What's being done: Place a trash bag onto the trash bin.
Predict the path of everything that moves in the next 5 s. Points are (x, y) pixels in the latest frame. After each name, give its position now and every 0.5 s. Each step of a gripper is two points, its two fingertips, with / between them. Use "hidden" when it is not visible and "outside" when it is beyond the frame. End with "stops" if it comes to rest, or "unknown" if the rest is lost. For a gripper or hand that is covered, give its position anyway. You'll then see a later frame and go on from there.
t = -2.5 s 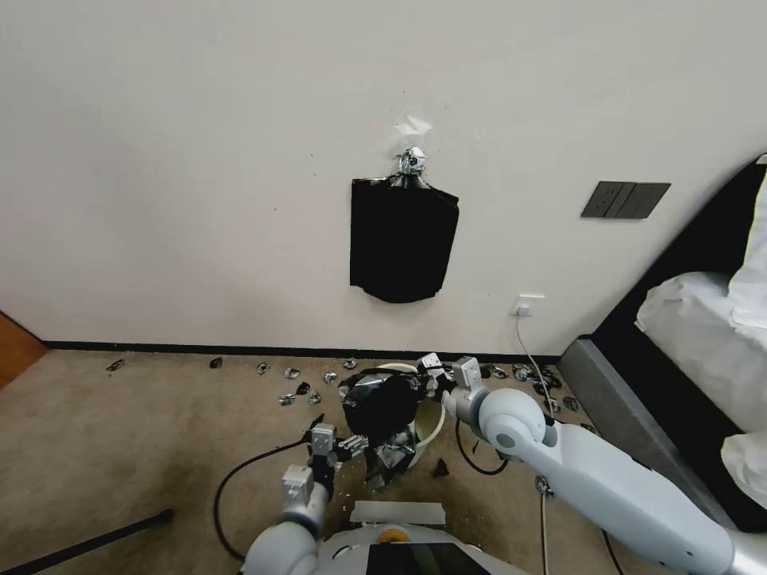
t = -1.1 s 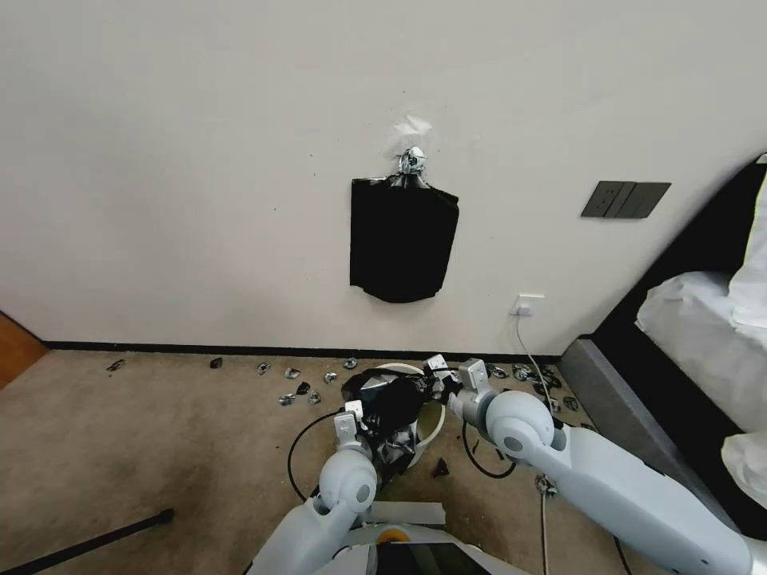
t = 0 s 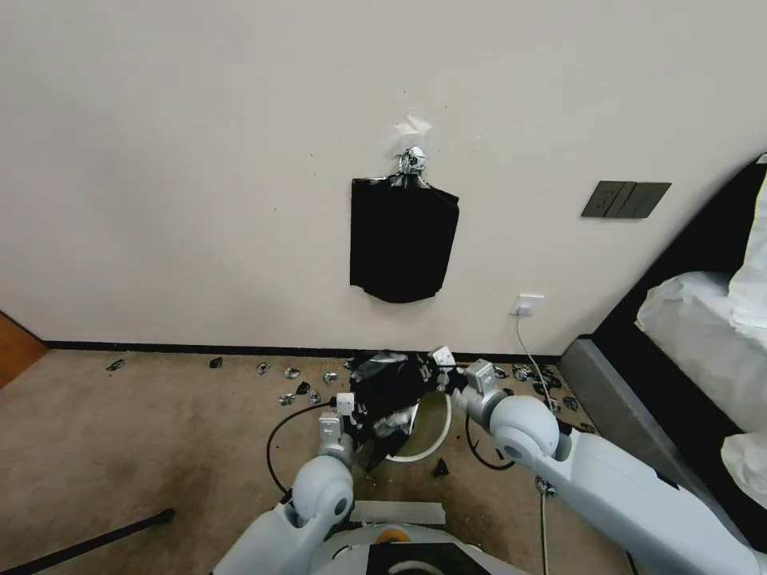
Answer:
black and silver trash bag: (388, 399) (394, 368) (397, 352) (388, 355) (379, 358) (379, 361) (385, 369) (387, 370) (390, 382) (391, 388) (385, 380)
white round trash bin: (404, 414) (403, 395) (393, 362) (384, 364) (375, 365) (375, 368) (381, 377) (384, 378) (389, 379) (391, 381) (385, 376)
robot's left gripper: (360, 395)/(361, 395) (363, 356)/(364, 356) (348, 329)/(349, 329) (343, 347)/(345, 347) (332, 354)/(333, 354) (331, 357)/(333, 357) (337, 365)/(338, 365) (340, 364)/(341, 364) (342, 365)/(343, 365) (347, 376)/(348, 376) (347, 383)/(348, 383)
robot's right gripper: (411, 356)/(411, 357) (435, 323)/(434, 323) (455, 346)/(455, 347) (442, 347)/(436, 350) (475, 346)/(447, 358) (445, 376)/(413, 415) (431, 377)/(407, 408) (415, 389)/(412, 394) (393, 433)/(393, 433) (411, 441)/(410, 441) (417, 438)/(415, 443)

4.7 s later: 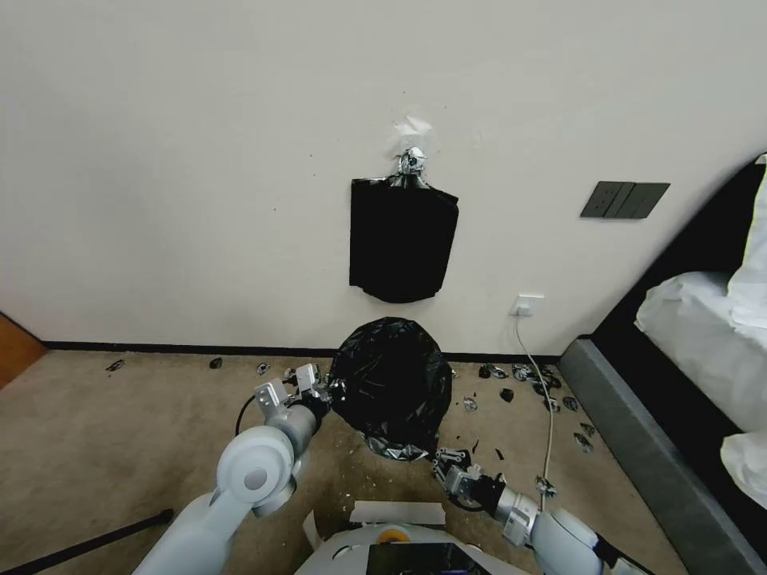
black and silver trash bag: (391, 387) (382, 375) (382, 372) (395, 382) (406, 389) (416, 395) (421, 399) (423, 403) (424, 410) (425, 418) (425, 425)
white round trash bin: (391, 382) (382, 372) (382, 371) (395, 383) (405, 390) (415, 396) (420, 401) (423, 404) (424, 409) (425, 413) (425, 418)
robot's left gripper: (346, 378)/(348, 378) (342, 376)/(343, 376) (331, 359)/(332, 359) (352, 365)/(353, 365) (369, 374)/(370, 374) (372, 375)/(373, 375) (376, 377)/(377, 377) (376, 379)/(377, 379) (377, 383)/(378, 383) stops
robot's right gripper: (415, 443)/(415, 443) (420, 440)/(413, 454) (432, 421)/(404, 457) (423, 393)/(404, 405) (405, 390)/(405, 390) (398, 398)/(398, 398) (404, 390)/(404, 390) (410, 391)/(410, 391) (409, 390)/(409, 390) (411, 392)/(411, 392) (413, 395)/(412, 395)

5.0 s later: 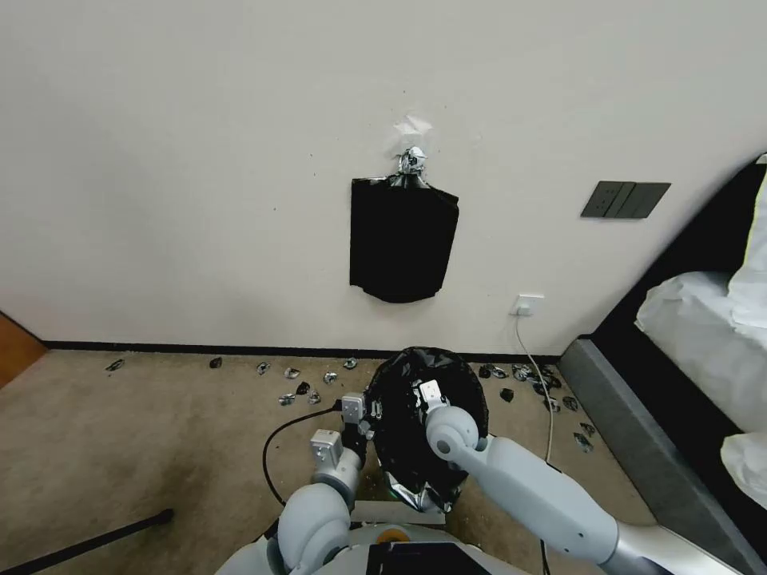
black and silver trash bag: (425, 425) (425, 429) (425, 432) (420, 427) (413, 420) (405, 418) stops
white round trash bin: (425, 418) (426, 419) (427, 420) (420, 418) (412, 415) (405, 416) stops
robot's left gripper: (378, 387)/(379, 387) (379, 388)/(380, 388) (379, 388)/(380, 388) (374, 388)/(375, 388) (373, 393)/(374, 393) (363, 406)/(364, 406) (354, 406)/(367, 401) (315, 371)/(350, 370) (270, 405)/(316, 406) stops
robot's right gripper: (413, 395)/(412, 395) (412, 397)/(411, 397) (411, 398)/(411, 398) (412, 391)/(405, 394) (424, 389)/(398, 400) (438, 392)/(402, 407) (441, 392)/(405, 407) (473, 363)/(434, 371) (523, 403)/(477, 403) stops

